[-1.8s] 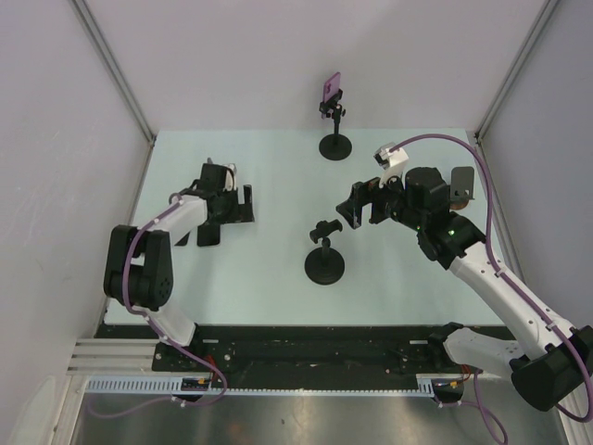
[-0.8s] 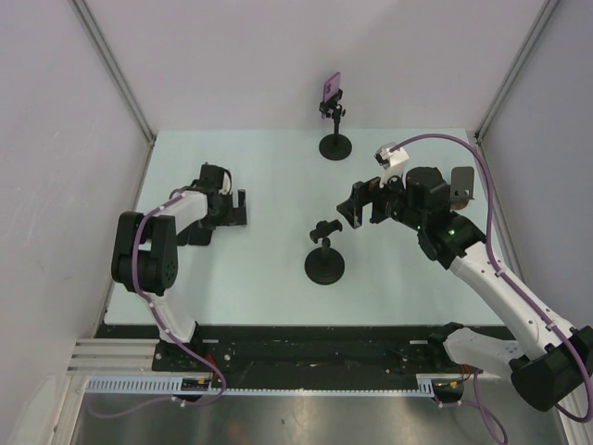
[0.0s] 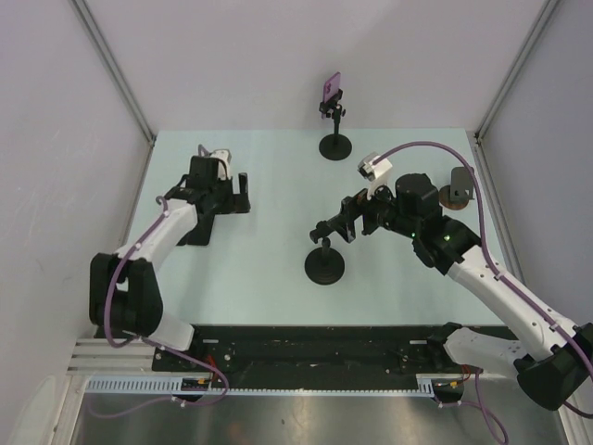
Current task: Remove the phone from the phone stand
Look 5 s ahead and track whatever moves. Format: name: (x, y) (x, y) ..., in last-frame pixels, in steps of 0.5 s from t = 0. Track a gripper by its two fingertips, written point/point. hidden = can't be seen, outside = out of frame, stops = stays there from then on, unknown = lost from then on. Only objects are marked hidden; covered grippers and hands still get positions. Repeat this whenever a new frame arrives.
black phone stand with rounded clamp: (325, 252) (325, 252) (325, 252) (344, 238) (393, 204) (424, 181) stops
robot's left gripper: (220, 207)/(249, 206) (228, 209)/(258, 215) (222, 221)/(252, 230) (222, 222)/(252, 232) (215, 220)/(247, 230) (213, 220)/(245, 230) (213, 220)/(245, 230) (213, 220)/(245, 230) (214, 221)/(245, 231) (222, 227)/(252, 236) (225, 228)/(254, 236)
robot's right gripper: (329, 220)/(353, 202) (331, 230)/(341, 222) (334, 233)/(341, 228) (347, 222)/(348, 221) (426, 176)/(427, 176) (447, 164)/(448, 164) (435, 160)/(454, 156) (410, 122)/(442, 112) (345, 124)/(368, 114) (332, 127)/(349, 119) (329, 122)/(330, 121)

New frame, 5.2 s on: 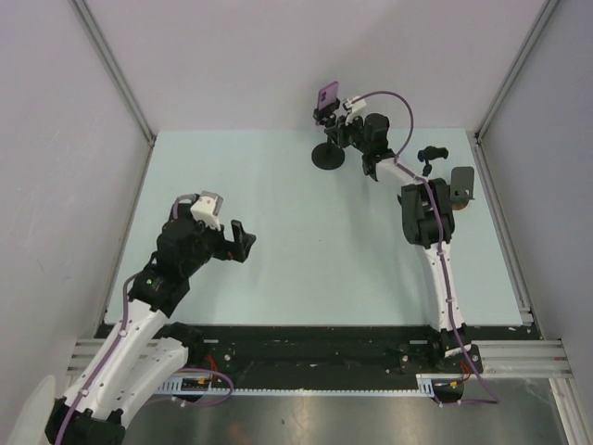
purple phone with black screen: (327, 96) (286, 164) (293, 205) (295, 212) (295, 212) (295, 215) (296, 222) (313, 224) stops
black phone stand with knobbed clamp: (328, 134) (298, 203) (303, 239) (306, 245) (306, 245) (307, 244) (308, 242) (320, 242) stops
robot's left gripper: (225, 228)/(254, 236) (222, 209)/(253, 218) (228, 199)/(258, 209) (227, 193)/(258, 203) (213, 195)/(246, 200) (214, 204)/(246, 209) (230, 204)/(259, 216) (262, 216)/(286, 233) (268, 209)/(292, 226) (280, 210)/(300, 226) (289, 216)/(304, 229)
robot's right gripper: (328, 129)/(330, 128) (296, 195)/(298, 192) (297, 238)/(300, 230) (307, 236)/(327, 211) (274, 213)/(308, 202) (280, 212)/(301, 206) (294, 213)/(296, 211) (316, 216)/(318, 213) (305, 219)/(317, 204) (308, 216)/(310, 214) (308, 216)/(309, 214)

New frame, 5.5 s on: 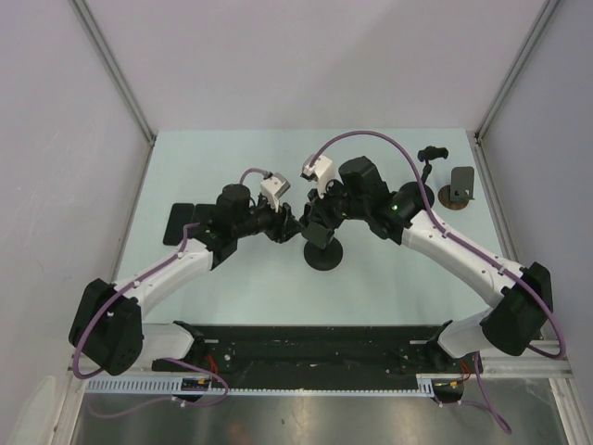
purple phone with black screen: (316, 226) (318, 226) (319, 229) (326, 265) (325, 250) (320, 233) (311, 227) (306, 229) (305, 227) (304, 226) (300, 227)
black phone stand with knobbed clamp: (322, 242) (322, 241) (325, 242) (348, 257) (360, 250) (370, 246) stops
robot's left gripper: (295, 217)/(304, 225) (301, 222)/(302, 224) (301, 225)/(302, 226) (276, 205)/(279, 206) (271, 202)/(286, 210) (272, 208)/(294, 227) (281, 213)/(305, 238) (289, 215)/(314, 242) (295, 215)/(319, 242) (297, 215)/(320, 236) (292, 219)/(313, 235)
robot's right gripper: (309, 217)/(310, 215) (311, 219)/(312, 217) (312, 222)/(313, 220) (319, 259)/(319, 257) (320, 247)/(320, 245) (315, 220)/(316, 218) (310, 214)/(312, 213) (303, 218)/(305, 216) (301, 217)/(302, 216) (300, 216)/(302, 215) (295, 215)/(312, 206)

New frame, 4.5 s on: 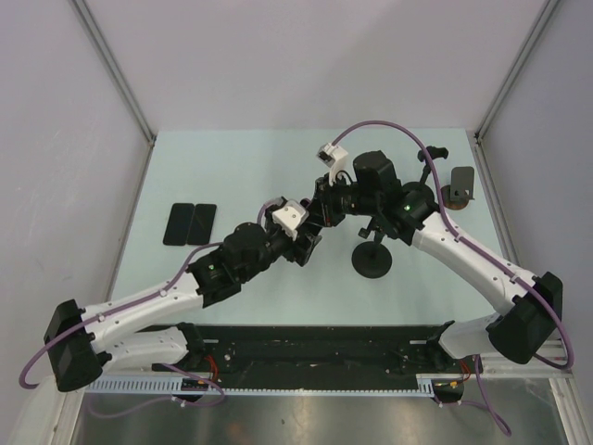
purple phone with black screen: (304, 226) (299, 227) (271, 224) (243, 224) (233, 223) (233, 223) (233, 223) (232, 225) (228, 225) stops
robot's left gripper: (297, 215)/(320, 235) (291, 219)/(313, 236) (264, 211)/(287, 221) (233, 217)/(255, 220) (223, 222)/(245, 223) (223, 222)/(244, 223) (222, 222)/(245, 224) (220, 222)/(244, 223) (217, 222)/(239, 224) (214, 222)/(236, 224) (215, 207)/(244, 209)
robot's right gripper: (300, 216)/(302, 215) (295, 215)/(313, 205) (334, 194)/(362, 185) (364, 196)/(396, 189) (368, 202)/(399, 193) (369, 202)/(399, 193) (369, 202)/(400, 193) (370, 201)/(401, 193) (370, 201)/(401, 193) (370, 202)/(401, 194) (359, 214)/(392, 205)

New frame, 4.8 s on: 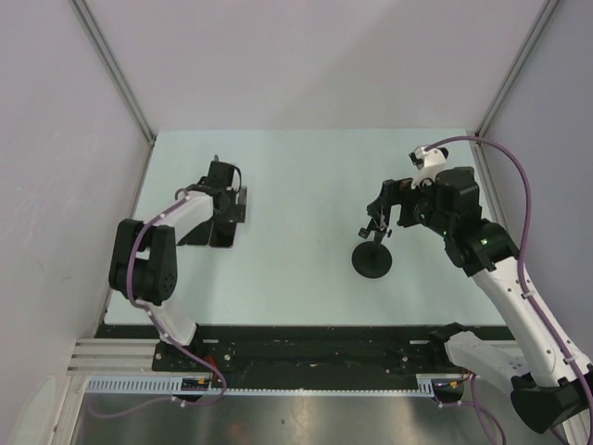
black phone stand with knobbed clamp: (373, 246) (373, 246) (372, 245) (367, 243) (363, 242) (363, 242) (363, 242) (363, 238) (369, 218) (385, 188) (385, 188)
robot's left gripper: (212, 218)/(238, 219) (218, 203)/(250, 207) (219, 224)/(250, 231) (225, 222)/(256, 232) stops
robot's right gripper: (369, 207)/(400, 199) (356, 221)/(391, 215) (361, 219)/(372, 217) (343, 233)/(347, 227) (340, 234)/(358, 206) (384, 209)/(410, 198) (387, 233)/(400, 228) (388, 224)/(389, 224) (393, 203)/(393, 203) (410, 177)/(411, 177) (400, 170)/(421, 168)

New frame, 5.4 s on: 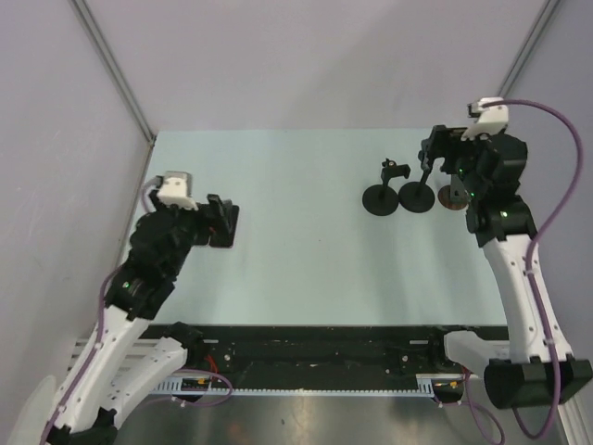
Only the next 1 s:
robot's left gripper: (192, 198)/(229, 200) (61, 205)/(104, 188) (26, 223)/(70, 206)
robot's right gripper: (426, 141)/(464, 139) (489, 141)/(541, 149) (483, 146)/(532, 155)

